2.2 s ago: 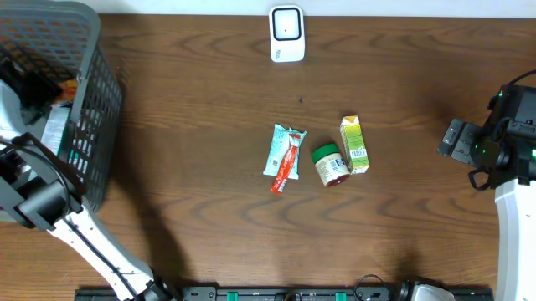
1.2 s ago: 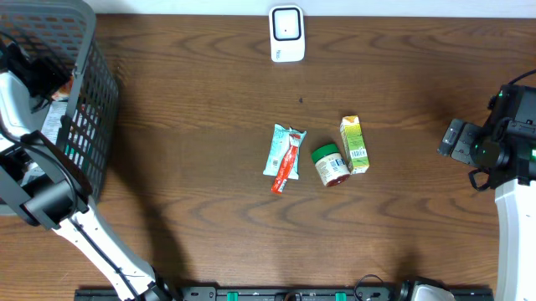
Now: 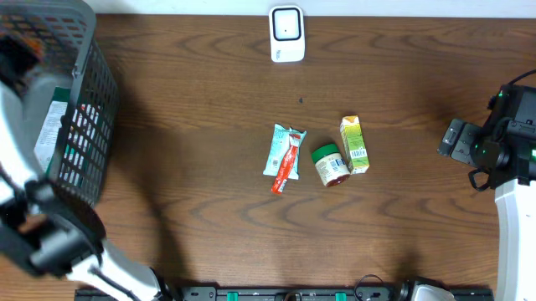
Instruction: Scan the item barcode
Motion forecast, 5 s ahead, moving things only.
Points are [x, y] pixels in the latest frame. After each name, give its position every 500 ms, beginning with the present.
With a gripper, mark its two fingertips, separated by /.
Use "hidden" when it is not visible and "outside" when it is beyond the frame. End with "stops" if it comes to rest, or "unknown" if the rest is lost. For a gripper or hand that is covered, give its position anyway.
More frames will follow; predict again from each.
small orange packet: [29, 48] [73, 65] [209, 121] [237, 143] hidden hidden hidden [237, 148] stops
robot's left gripper: [6, 53]/[10, 50] [30, 68]/[36, 64] [195, 110]/[201, 110] [219, 129]/[222, 131] [234, 130]/[238, 133] [244, 135]/[247, 137] [241, 133]/[253, 141] [237, 127]/[253, 131] [206, 124]/[223, 118] [207, 140]/[225, 133] [216, 150]/[232, 144]

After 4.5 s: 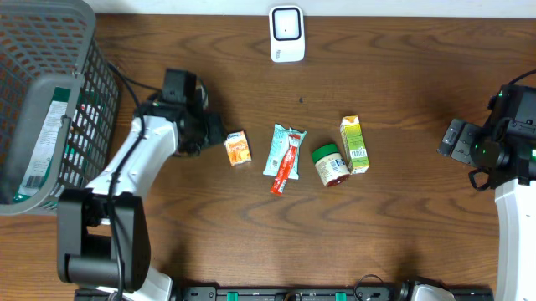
small orange packet: [237, 148] [237, 148] [237, 148] [237, 148] [237, 148] hidden [255, 135] hidden hidden hidden hidden
robot's left gripper: [207, 140]/[225, 133] [216, 150]/[232, 144] [221, 153]/[235, 147] [233, 152]/[238, 151] [214, 137]/[217, 136] [223, 128]/[226, 129] [247, 135]/[250, 136] [252, 136]/[254, 137] [256, 142]/[263, 146] [255, 140]/[269, 147] [238, 85]/[264, 92]

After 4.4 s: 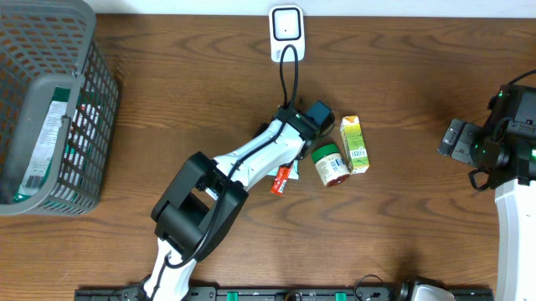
green and white 3M pouch: [44, 145] [44, 145] [44, 145] [44, 145] [44, 145] [44, 143] [44, 141] [44, 139] [44, 139] [44, 138] [78, 134]
robot's left gripper: [254, 142]/[267, 150] [254, 108]/[276, 117] [27, 54]/[74, 30] outside/[14, 98] [39, 152]/[72, 132] [59, 152]/[92, 136] [47, 150]/[82, 135] [23, 144]/[61, 125] [51, 155]/[86, 140] [57, 145]/[59, 145] outside

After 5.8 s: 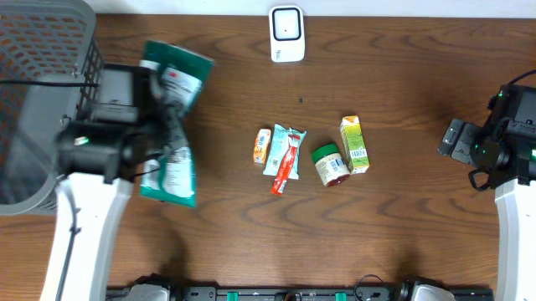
green and white 3M pouch: [170, 124] [202, 149] [199, 164] stops
robot's left gripper: [172, 133]/[174, 132] [203, 152]/[205, 151] [204, 166]/[224, 158] [195, 135]/[225, 125] [108, 139]/[144, 116] stops

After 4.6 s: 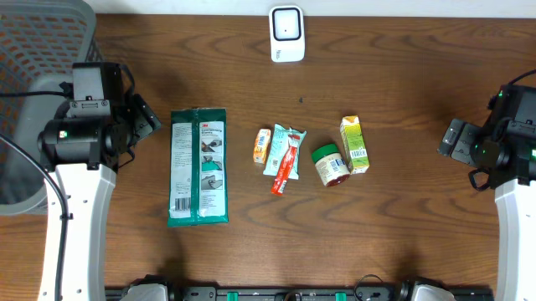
robot's right gripper: [452, 138]/[501, 157] [452, 138]/[501, 157] [452, 138]/[501, 157] [451, 137]/[500, 156] [424, 134]/[463, 150] [440, 149]/[440, 149] [429, 140]/[467, 149] [354, 147]/[395, 142] [335, 134]/[367, 130] [308, 149]/[339, 138] [307, 143]/[342, 131]

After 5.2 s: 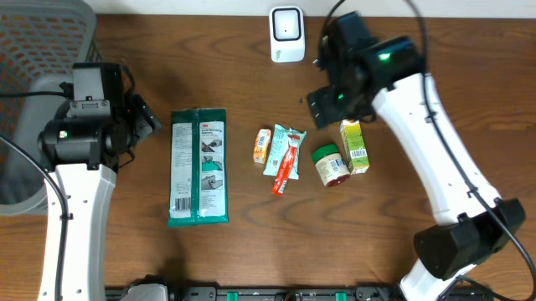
jar with green lid: [330, 165] [330, 165] [330, 165] [330, 165] [330, 164] [330, 163] [321, 142] [319, 128] [330, 121] [321, 146] [322, 150]
robot's right gripper: [319, 116]/[356, 108] [316, 136]/[355, 129] [310, 148]/[342, 139] [307, 161]/[337, 148] [311, 162]/[335, 152] [313, 158]/[334, 149] [304, 132]/[326, 126] [306, 111]/[330, 108] [321, 100]/[347, 100] [308, 133]/[331, 132] [308, 135]/[331, 133]

